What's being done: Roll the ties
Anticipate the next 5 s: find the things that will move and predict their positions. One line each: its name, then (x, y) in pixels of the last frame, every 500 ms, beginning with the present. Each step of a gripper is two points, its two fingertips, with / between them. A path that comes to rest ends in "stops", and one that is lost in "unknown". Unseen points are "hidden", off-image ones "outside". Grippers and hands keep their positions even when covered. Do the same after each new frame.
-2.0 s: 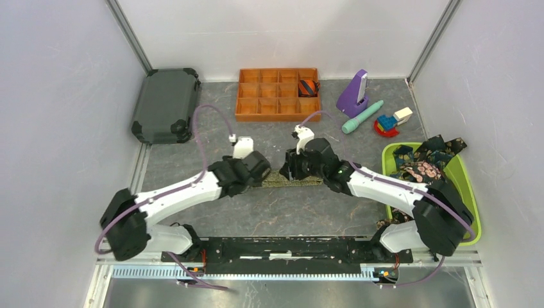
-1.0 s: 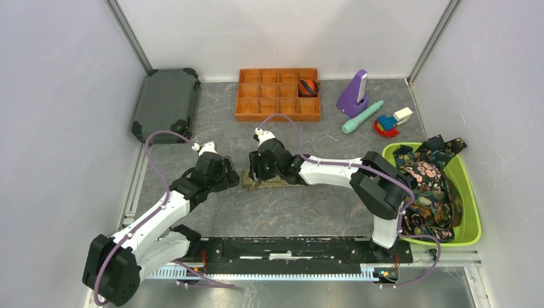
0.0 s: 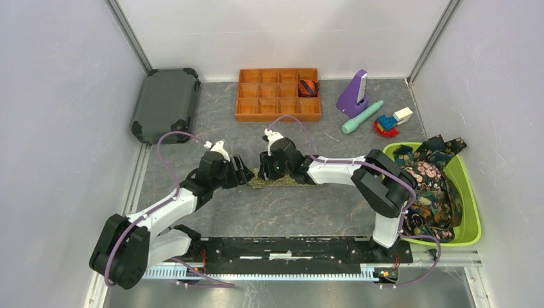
olive patterned tie: (279, 180) (279, 180) (279, 180) (279, 179) (279, 179) (279, 182) (276, 185) (270, 185) (264, 183) stops
robot's left gripper: (240, 178)/(253, 174) (244, 177)/(255, 175) (248, 177)/(257, 175) (252, 175)/(258, 174) (256, 175)/(257, 175) (250, 180)/(252, 180) (249, 182)/(251, 181) (242, 182)/(245, 181) (235, 181)/(238, 181) (233, 178)/(235, 178) (239, 175)/(241, 176)
robot's right gripper: (260, 175)/(266, 172) (262, 174)/(267, 172) (261, 175)/(266, 173) (261, 174)/(266, 173) (261, 175)/(268, 172) (265, 175)/(274, 170) (267, 185)/(270, 183) (254, 189)/(256, 188) (274, 180)/(277, 179) (298, 178)/(302, 177) (303, 179)/(307, 178)

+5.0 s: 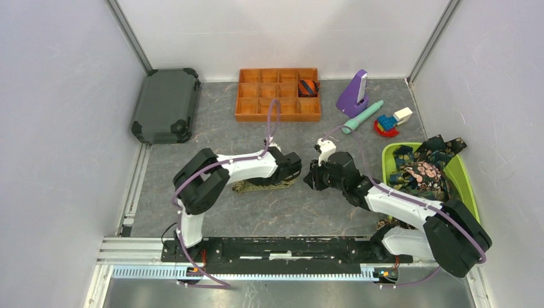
robot's left gripper: (241, 176)/(243, 177) (244, 176)/(252, 180) (246, 171)/(259, 177) (237, 176)/(248, 178) (240, 205)/(242, 204) (245, 201)/(246, 200) (243, 194)/(243, 194) (243, 185)/(244, 185) (245, 181)/(245, 181) (240, 182)/(241, 182) (230, 187)/(234, 185)
robot's right gripper: (304, 179)/(307, 178) (306, 178)/(309, 177) (305, 176)/(309, 175) (291, 161)/(294, 159) (258, 151)/(261, 150) (243, 158)/(246, 157) (241, 162)/(244, 161) (239, 169)/(241, 167) (238, 169)/(240, 167) (237, 166)/(242, 163) (239, 152)/(247, 148)

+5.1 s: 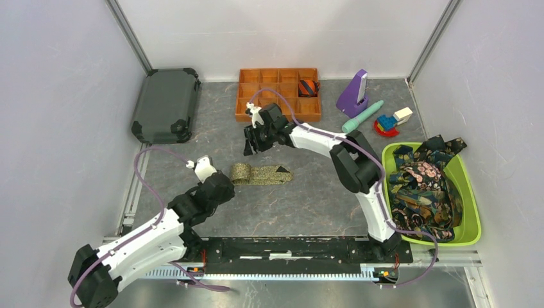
olive patterned tie: (261, 174) (261, 174) (261, 174) (258, 174) (257, 171) (256, 170) (254, 168) (253, 166) (255, 164) (258, 163) (265, 168)
robot's left gripper: (227, 187)/(232, 185) (217, 179)/(229, 175) (217, 176)/(230, 172) (220, 170)/(234, 167) (224, 171)/(238, 167) (216, 171)/(232, 166) (219, 172)/(234, 167) (226, 171)/(238, 165) (231, 166)/(238, 163) (238, 164)/(243, 162) (244, 166)/(249, 164)
robot's right gripper: (245, 154)/(252, 150) (246, 162)/(253, 159) (246, 173)/(252, 171) (252, 178)/(256, 177) (251, 176)/(254, 175) (246, 173)/(251, 171) (243, 171)/(247, 170) (242, 167)/(245, 166) (242, 165)/(246, 164) (248, 162)/(254, 161) (265, 161)/(270, 159)

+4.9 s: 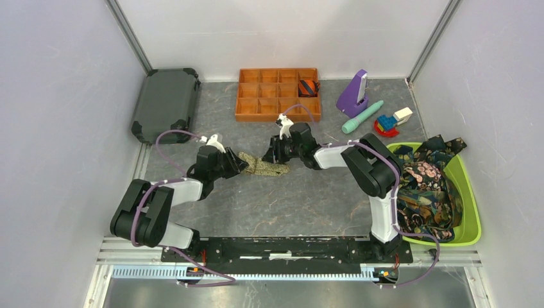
olive patterned tie: (263, 166) (278, 180) (276, 181) (274, 181) (274, 182) (276, 183) (279, 185) (279, 184) (277, 181) stops
robot's left gripper: (243, 166)/(248, 164) (256, 179)/(261, 178) (256, 182)/(261, 181) (253, 181)/(258, 180) (251, 179)/(257, 177) (255, 178)/(261, 178) (254, 178)/(261, 178) (255, 178)/(262, 179) (261, 179)/(267, 181) (262, 181)/(272, 185) (263, 182)/(277, 188)
robot's right gripper: (263, 159)/(269, 158) (284, 176)/(290, 173) (280, 186)/(286, 182) (278, 185)/(282, 182) (275, 187)/(280, 184) (274, 184)/(277, 182) (265, 181)/(265, 181) (283, 178)/(284, 177) (303, 178)/(306, 177) (306, 176)/(310, 175) (306, 174)/(310, 173)

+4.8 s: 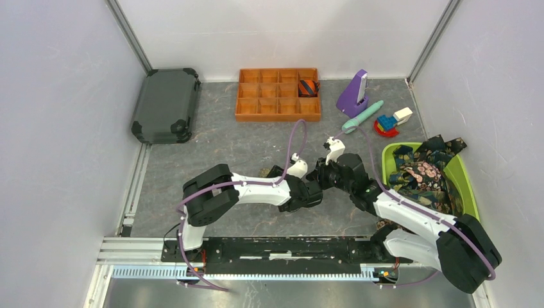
robot's left gripper: (263, 181)/(276, 187) (265, 180)/(282, 187) (256, 176)/(275, 182) (242, 173)/(257, 172) (245, 174)/(260, 173) (252, 174)/(266, 175) (257, 177)/(270, 179) (261, 179)/(273, 180) (262, 176)/(274, 178) (263, 174)/(274, 175) (266, 170)/(273, 171)
robot's right gripper: (307, 176)/(310, 175) (302, 167)/(307, 166) (288, 175)/(299, 171) (268, 176)/(278, 173) (269, 178)/(279, 176) (273, 179)/(279, 177) (275, 182)/(281, 181) (277, 179)/(283, 178) (275, 172)/(283, 170) (273, 170)/(280, 169) (277, 171)/(285, 169)

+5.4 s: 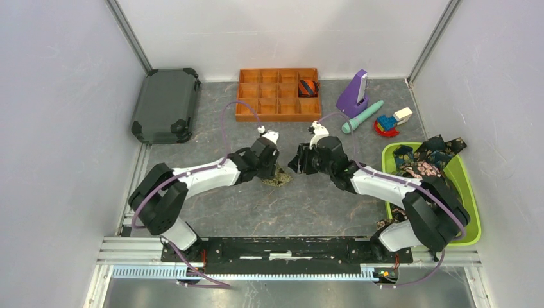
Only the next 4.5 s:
olive patterned tie: (275, 176) (265, 178) (255, 179) stops
robot's left gripper: (265, 169)/(274, 171) (255, 169)/(264, 173) (247, 172)/(256, 178) (246, 171)/(259, 180) (249, 171)/(264, 181) (248, 163)/(268, 173) (220, 166)/(242, 168) (215, 170)/(236, 170) (216, 172)/(236, 172) (226, 174)/(246, 174)
robot's right gripper: (290, 164)/(298, 163) (302, 167)/(311, 166) (303, 169)/(312, 168) (305, 168)/(313, 167) (304, 168)/(313, 167) (298, 167)/(308, 166) (267, 164)/(272, 163) (246, 168)/(249, 168) (247, 173)/(249, 172) (249, 176)/(252, 175)

